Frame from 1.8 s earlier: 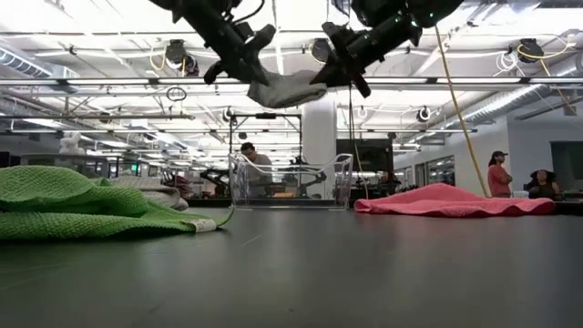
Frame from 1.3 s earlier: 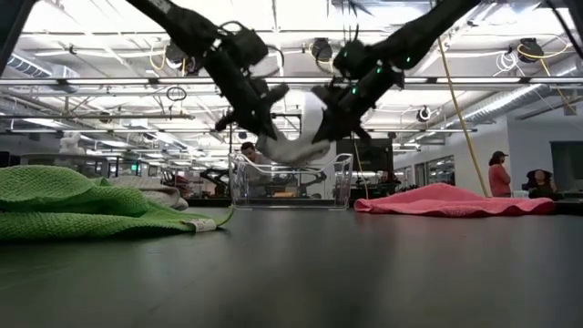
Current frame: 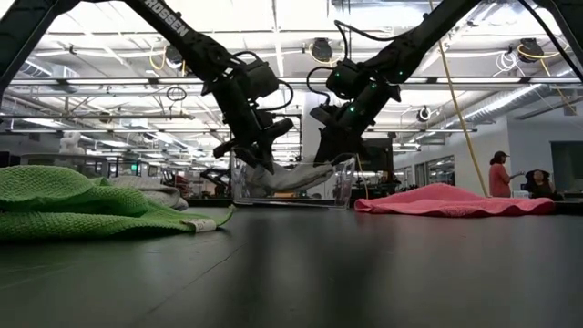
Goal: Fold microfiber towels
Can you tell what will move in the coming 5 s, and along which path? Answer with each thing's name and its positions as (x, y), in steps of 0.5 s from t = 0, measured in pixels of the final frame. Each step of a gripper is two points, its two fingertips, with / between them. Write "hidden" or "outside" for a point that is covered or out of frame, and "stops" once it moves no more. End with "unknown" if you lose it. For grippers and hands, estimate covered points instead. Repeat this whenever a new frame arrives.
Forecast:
folded gray towel: (288, 178) (286, 183) (282, 185) (278, 192) (277, 194) (277, 194) (277, 194) (278, 194) (285, 195) (296, 195) (302, 197)
clear plastic bin: (292, 180) (295, 182) (295, 182) (295, 182) (295, 182) (295, 182) (295, 182) (296, 182) (303, 182) (313, 182) (317, 182)
robot's left gripper: (270, 174)/(275, 172) (273, 158)/(278, 156) (270, 164)/(276, 162) (261, 166)/(275, 163) (260, 128)/(275, 125) (177, 55)/(185, 55) (169, 42)/(175, 41) stops
robot's right gripper: (317, 167)/(323, 170) (318, 152)/(324, 156) (316, 148)/(321, 152) (315, 147)/(320, 151) (304, 127)/(305, 127) (288, 145)/(288, 145) (295, 170)/(295, 170) (307, 194)/(307, 194) (326, 195)/(326, 195) (313, 181)/(313, 181) (334, 201)/(334, 201)

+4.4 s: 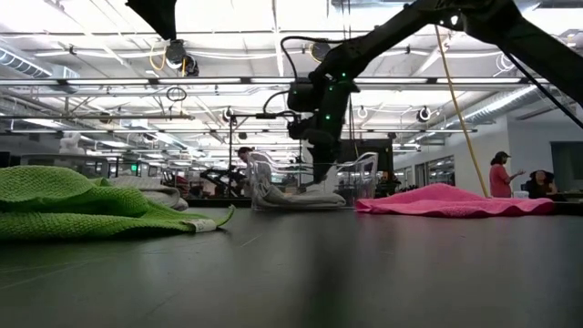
folded gray towel: (295, 195) (301, 196) (307, 197) (312, 198) (322, 198) (332, 199) stops
clear plastic bin: (312, 182) (316, 182) (322, 182) (328, 182) (338, 182) (347, 182) stops
robot's left gripper: (169, 41)/(175, 41) (169, 41)/(175, 41) (169, 41)/(175, 41) (170, 41)/(176, 41) (170, 41)/(176, 41) (170, 41)/(176, 41) (170, 41)/(176, 41) (170, 42)/(176, 41) (174, 46)/(179, 46) (175, 105)/(177, 109) (192, 159)/(187, 172)
robot's right gripper: (318, 181)/(318, 181) (328, 200)/(328, 200) (343, 192)/(343, 192) (334, 183)/(334, 183) (346, 199)/(346, 199) (361, 193)/(361, 193) (318, 176)/(318, 176) (310, 168)/(310, 168) (299, 128)/(299, 128) (317, 63)/(317, 63) (323, 76)/(323, 76)

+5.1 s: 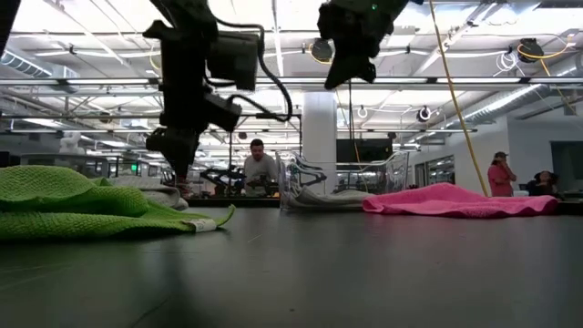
gray waffle-weave towel: (138, 193) (138, 194) (138, 194) (138, 194) (138, 195) (138, 194) (138, 194) (138, 195) (155, 172) (177, 144) (185, 141)
robot's left gripper: (192, 166)/(185, 179) (180, 188)/(171, 196) (179, 183)/(172, 189) (168, 192)/(160, 199) (181, 185)/(179, 186) (197, 153)/(197, 153) (175, 185)/(171, 192) (162, 193)/(157, 200) (186, 160)/(186, 160) (216, 65)/(216, 65) (214, 55)/(214, 55)
robot's right gripper: (327, 87)/(327, 87) (327, 97)/(327, 97) (316, 88)/(316, 88) (315, 87)/(315, 87) (315, 87)/(315, 87) (315, 86)/(315, 86) (315, 86)/(315, 86) (315, 86)/(315, 86) (315, 86)/(315, 86) (291, 58)/(291, 58) (266, 38)/(267, 43)

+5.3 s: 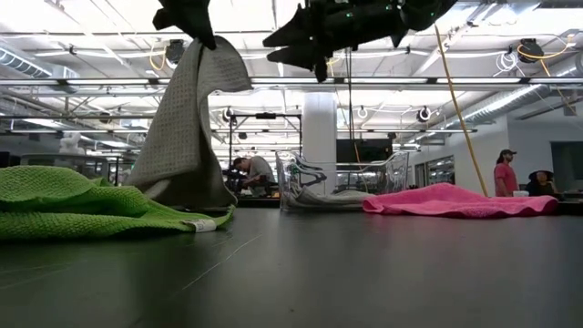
gray waffle-weave towel: (185, 138) (184, 137) (184, 136) (205, 131) (227, 125) (249, 122) (276, 126) (302, 130) (326, 133) (337, 131) (350, 130)
robot's left gripper: (214, 49)/(214, 49) (214, 45)/(215, 44) (214, 43)/(214, 42) (214, 42)/(214, 41) (214, 43)/(215, 41) (249, 7)/(250, 4) (246, 56)/(247, 54) (247, 90)/(248, 88) (248, 123)/(256, 119) (274, 119)/(288, 107) (267, 134)/(281, 128)
robot's right gripper: (264, 42)/(268, 55) (250, 67)/(252, 82) (239, 50)/(240, 67) (231, 58)/(232, 65) (249, 51)/(249, 51) outside outside outside outside outside outside

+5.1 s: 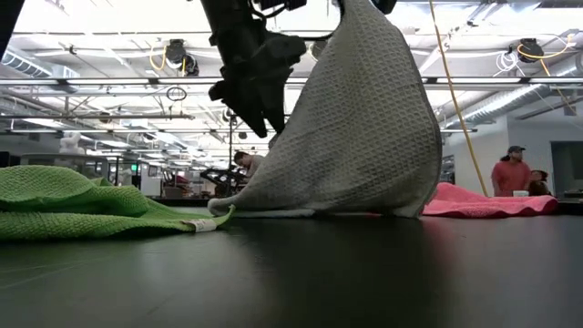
gray waffle-weave towel: (353, 130) (347, 127) (346, 125) (352, 126) (357, 128) (341, 126) (322, 123) (304, 105) (312, 91) (329, 104) (333, 103)
robot's left gripper: (266, 136)/(282, 130) (267, 137)/(284, 130) (271, 150)/(287, 143) (274, 159)/(285, 155) (258, 124)/(258, 124) (214, 13)/(214, 13) (217, 20)/(217, 20) outside outside (223, 20)/(223, 20) (233, 15)/(233, 15)
robot's right gripper: outside outside outside outside outside outside outside outside outside (395, 10)/(395, 10) outside

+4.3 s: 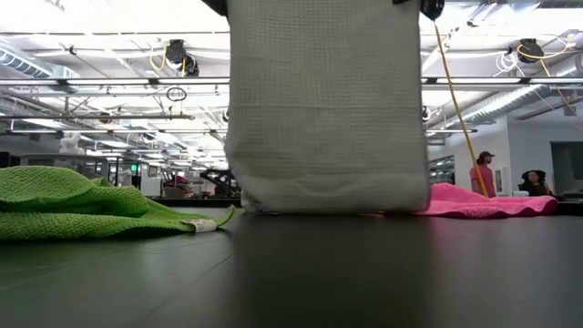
gray waffle-weave towel: (328, 105) (331, 104) (335, 102) (335, 111) (335, 121) (338, 135) (332, 159) (314, 175) (314, 190) (314, 195) (317, 213)
robot's left gripper: (225, 15)/(225, 15) (230, 19)/(230, 19) (234, 9)/(234, 9) outside (169, 10)/(169, 10) (174, 25)/(175, 25) (173, 69)/(174, 69) (163, 136)/(163, 136) (176, 163)/(176, 163) (185, 163)/(186, 164) (187, 163)/(195, 169)
robot's right gripper: outside outside (401, 4)/(401, 4) (418, 11)/(418, 11) (471, 3)/(471, 4) outside (441, 112)/(441, 112) (405, 131)/(405, 131) (401, 164)/(401, 164) (397, 172)/(397, 172) (393, 170)/(396, 173)

